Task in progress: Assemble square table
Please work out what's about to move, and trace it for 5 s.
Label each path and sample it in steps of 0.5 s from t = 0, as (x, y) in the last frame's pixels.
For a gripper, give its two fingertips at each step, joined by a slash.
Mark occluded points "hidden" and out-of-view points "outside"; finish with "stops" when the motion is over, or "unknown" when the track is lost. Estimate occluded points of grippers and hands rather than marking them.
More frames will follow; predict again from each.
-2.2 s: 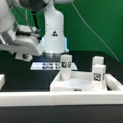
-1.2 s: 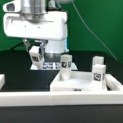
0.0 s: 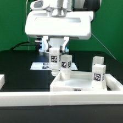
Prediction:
white table leg: (55, 61) (58, 64) (60, 67) (61, 68) (60, 71) (60, 72) (59, 73) stops
gripper: (51, 51)/(60, 52) (56, 51)/(65, 52) (57, 56)/(67, 57) (57, 58)/(66, 59) (56, 61)/(66, 62) (56, 64)/(65, 65) (53, 63)/(69, 65) (49, 62)/(71, 65) (50, 55)/(73, 57) (49, 57)/(71, 59) (46, 58)/(68, 60)

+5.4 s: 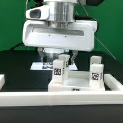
white table leg: (58, 73) (58, 73) (58, 73) (58, 73) (60, 73) (65, 73) (66, 74) stops
white square tabletop with attached legs: (77, 80) (77, 80) (77, 80) (77, 80) (77, 79) (75, 78) stops
gripper: (46, 62)/(68, 64) (48, 64)/(65, 65) (52, 64)/(62, 65) (52, 64)/(61, 66) (55, 64)/(60, 66) (62, 65)/(63, 67) (64, 65)/(64, 67) (63, 64)/(73, 69) (59, 65)/(77, 68) (57, 66)/(79, 68) (57, 66)/(76, 67)

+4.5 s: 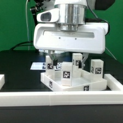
white table leg: (67, 74) (67, 74) (65, 74) (63, 74) (64, 74) (65, 74) (66, 74) stops
gripper: (57, 66)/(79, 68) (57, 66)/(76, 67) (62, 66)/(72, 67) (60, 66)/(68, 67) (62, 66)/(68, 68) (66, 66)/(67, 68) (69, 66)/(67, 68) (72, 66)/(65, 69) (69, 65)/(70, 70) (64, 66)/(75, 69) (60, 67)/(78, 69)

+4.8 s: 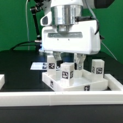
white table leg: (67, 74) (67, 74) (66, 74) (65, 75) (63, 75) stops
white square tabletop with attached legs: (75, 77) (75, 77) (75, 77) (75, 78) (76, 79) (77, 79) stops
gripper: (61, 67)/(77, 69) (58, 67)/(78, 69) (62, 68)/(71, 68) (61, 68)/(69, 69) (61, 68)/(65, 69) (63, 68)/(62, 69) (65, 68)/(60, 69) (66, 68)/(60, 70) (65, 66)/(64, 70) (60, 67)/(69, 70) (54, 67)/(71, 70)

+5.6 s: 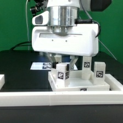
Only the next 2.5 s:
white square tabletop with attached legs: (77, 79) (77, 79) (77, 79) (79, 80) (80, 81) (81, 81)
gripper: (54, 68)/(70, 71) (58, 69)/(66, 70) (59, 69)/(65, 70) (61, 69)/(61, 71) (63, 69)/(60, 71) (65, 69)/(61, 70)

